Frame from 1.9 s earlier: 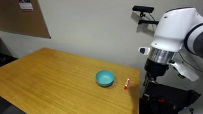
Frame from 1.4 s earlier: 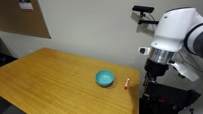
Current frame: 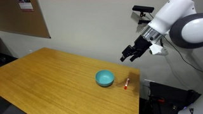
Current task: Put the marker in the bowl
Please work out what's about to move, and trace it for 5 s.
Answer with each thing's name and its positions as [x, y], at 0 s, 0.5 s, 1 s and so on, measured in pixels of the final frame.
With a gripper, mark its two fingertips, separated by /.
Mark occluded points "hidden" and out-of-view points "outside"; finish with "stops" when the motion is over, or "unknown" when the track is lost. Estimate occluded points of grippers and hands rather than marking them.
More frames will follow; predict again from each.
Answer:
gripper: [130, 60]/[122, 61] [129, 57]/[119, 55] [131, 56]/[120, 54] [131, 56]/[121, 54] [131, 58]/[121, 54] [133, 63]/[123, 59] [136, 67]/[125, 64] [137, 72]/[126, 69] [138, 76]/[127, 74] [138, 80]/[128, 78] [138, 83]/[128, 79]

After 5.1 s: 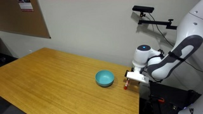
red and white marker: [127, 84] [127, 84] [127, 84] [127, 84] [127, 84] [127, 84] [127, 84] [126, 80] [124, 77] [120, 76] [116, 77]
gripper: [138, 83]/[128, 80] [137, 83]/[127, 80] [134, 83]/[124, 79] [133, 84]/[123, 80] [132, 84]/[123, 81] [131, 85]/[124, 83] [127, 84]/[125, 83] [127, 81]/[125, 80] [125, 76]/[122, 75] [121, 75]/[118, 75] [116, 77]/[114, 77]

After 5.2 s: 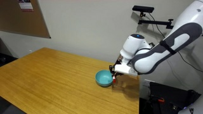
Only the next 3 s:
red and white marker: [114, 77] [112, 75] [110, 74] [108, 74] [106, 76] [104, 79] [104, 79]
gripper: [115, 76]/[112, 76] [114, 72]/[112, 71] [112, 72]/[109, 72] [110, 73]/[108, 73] [110, 74]/[106, 74] [114, 73]/[104, 72] [120, 71]/[110, 71]

